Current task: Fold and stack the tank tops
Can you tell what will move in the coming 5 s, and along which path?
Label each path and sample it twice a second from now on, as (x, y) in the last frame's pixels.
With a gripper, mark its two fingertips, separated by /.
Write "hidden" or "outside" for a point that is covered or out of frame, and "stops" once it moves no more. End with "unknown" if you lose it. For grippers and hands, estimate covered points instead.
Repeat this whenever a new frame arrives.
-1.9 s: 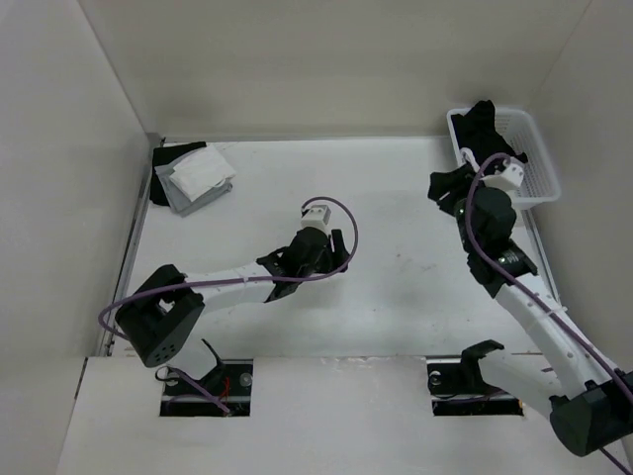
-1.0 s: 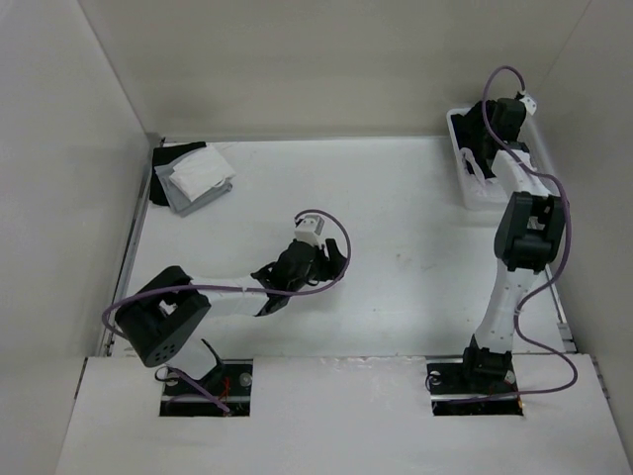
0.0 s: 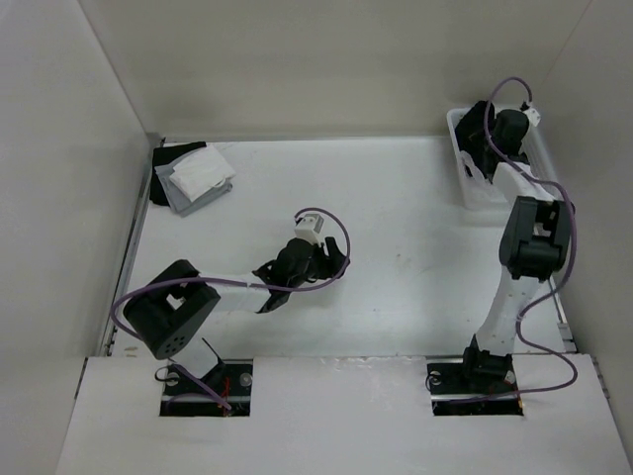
black tank top: (485, 137) (485, 134) (371, 291) (343, 302) (327, 291) (324, 289) (324, 289) (324, 287) (328, 238) (335, 216) (340, 220)
robot's left gripper: (331, 258)/(349, 260) (320, 250)/(337, 251) (267, 231)/(283, 225) (254, 253)/(269, 246) (265, 288)/(283, 284) (273, 291)/(282, 289) (277, 292)/(282, 290) (278, 283)/(281, 282) (283, 204)/(285, 202) (278, 163)/(289, 157) (260, 238)/(269, 231)
robot's right gripper: (477, 131)/(477, 131) (522, 67)/(522, 67) (392, 152)/(392, 152) (372, 189)/(378, 193) (326, 262)/(335, 262) (339, 248)/(347, 249) (334, 241)/(340, 242) (338, 238)/(338, 238) (407, 225)/(407, 225) (412, 276)/(412, 276) (408, 273)/(408, 273)

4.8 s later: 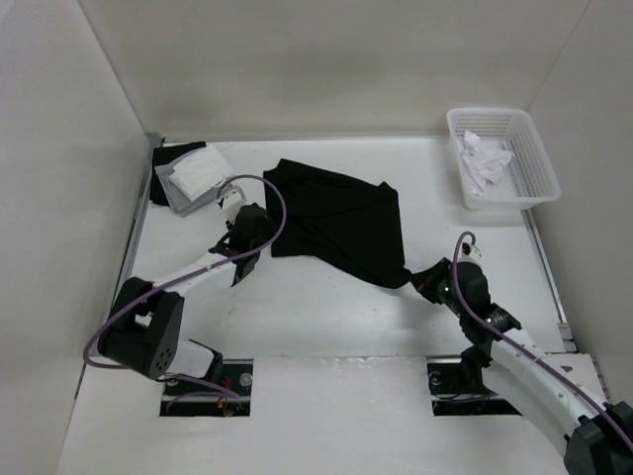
black tank top: (340, 220) (340, 220) (340, 220) (340, 220) (340, 220) (340, 220) (340, 220) (335, 222) (333, 214) (321, 240) (328, 180)
robot's left gripper: (260, 230)/(271, 224) (264, 257)/(272, 252) (270, 248)/(276, 245) (266, 251)/(277, 246) (269, 250)/(281, 246) (272, 246)/(285, 243) (276, 245)/(281, 244) (266, 230)/(269, 230) (147, 158)/(149, 158) (186, 120)/(188, 118) (210, 106)/(212, 104)
robot's right gripper: (409, 275)/(409, 275) (408, 270)/(408, 270) (406, 269)/(406, 269) (406, 269)/(406, 269) (401, 269)/(401, 269) (398, 270)/(398, 270) (397, 269)/(397, 269) (399, 260)/(399, 260) (530, 158)/(530, 158) (451, 107)/(451, 107) (415, 71)/(415, 71)

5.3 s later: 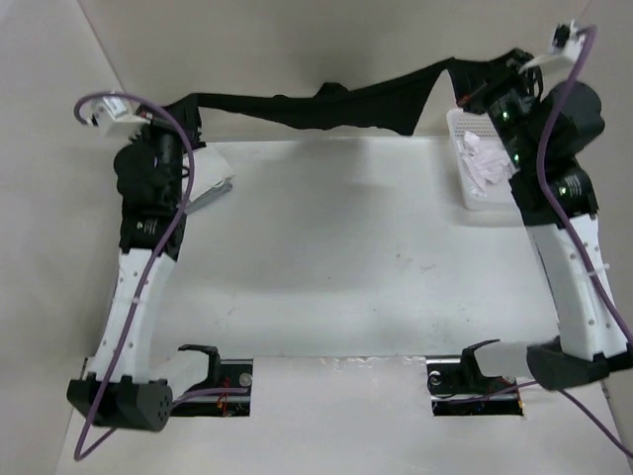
black tank top: (341, 106) (319, 207) (304, 253) (301, 223) (305, 210) (305, 210) (305, 210) (305, 210) (305, 210) (305, 210) (314, 233)
robot's left gripper: (193, 96)/(195, 94) (222, 244)/(224, 242) (210, 259)/(212, 257) (219, 167)/(221, 164) (227, 198)/(234, 189) (223, 262)/(229, 253) (228, 254)/(231, 247) (229, 251)/(230, 249) (230, 252)/(231, 250) (231, 251)/(232, 249) (215, 212)/(216, 210)
robot's right gripper: (452, 58)/(452, 58) (398, 263)/(398, 263) (376, 297)/(376, 297) (376, 160)/(376, 160) (371, 193)/(372, 193) (368, 232)/(368, 232) (373, 243)/(374, 244) (376, 252)/(383, 256) (373, 250)/(376, 252) (377, 247)/(377, 247) (411, 219)/(411, 219)

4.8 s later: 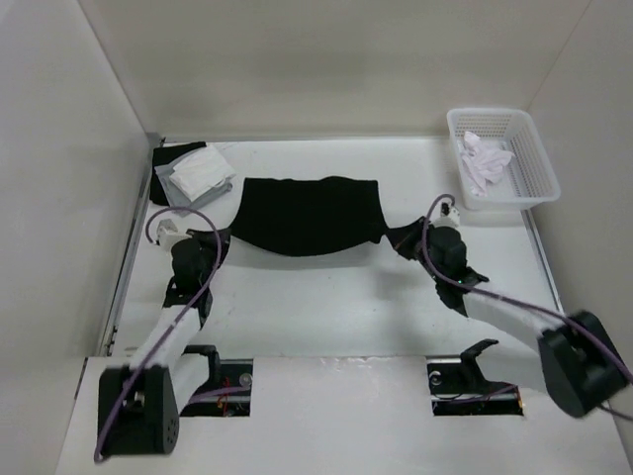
black tank top: (310, 215) (320, 257) (321, 267) (317, 248) (311, 254) (311, 257) (311, 258) (313, 258) (348, 259) (335, 260) (332, 261)
robot's left gripper: (226, 229)/(227, 227) (179, 210)/(180, 209) (228, 230)/(230, 228) (236, 191)/(238, 190) (225, 229)/(226, 227) (220, 257)/(221, 255) (228, 253)/(231, 248) (260, 250)/(265, 246) (273, 245)/(278, 241) (249, 235)/(253, 230) (266, 245)/(270, 241)
robot's right gripper: (386, 229)/(386, 229) (457, 215)/(457, 215) (401, 220)/(401, 220) (389, 193)/(389, 193) (393, 237)/(393, 237) (388, 281)/(388, 281) (385, 273)/(397, 279) (387, 273)/(387, 273) (405, 233)/(405, 233) (304, 246)/(306, 246) (312, 251)/(312, 251)

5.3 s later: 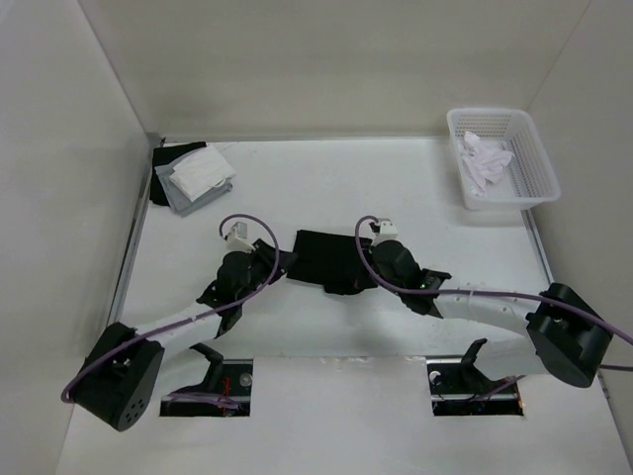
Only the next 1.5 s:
robot's left gripper: (290, 257)/(295, 254) (301, 266)/(305, 263) (293, 269)/(297, 266) (256, 252)/(267, 245)
robot's right gripper: (344, 269)/(344, 269) (308, 249)/(308, 249) (305, 233)/(305, 233) (332, 207)/(338, 210)

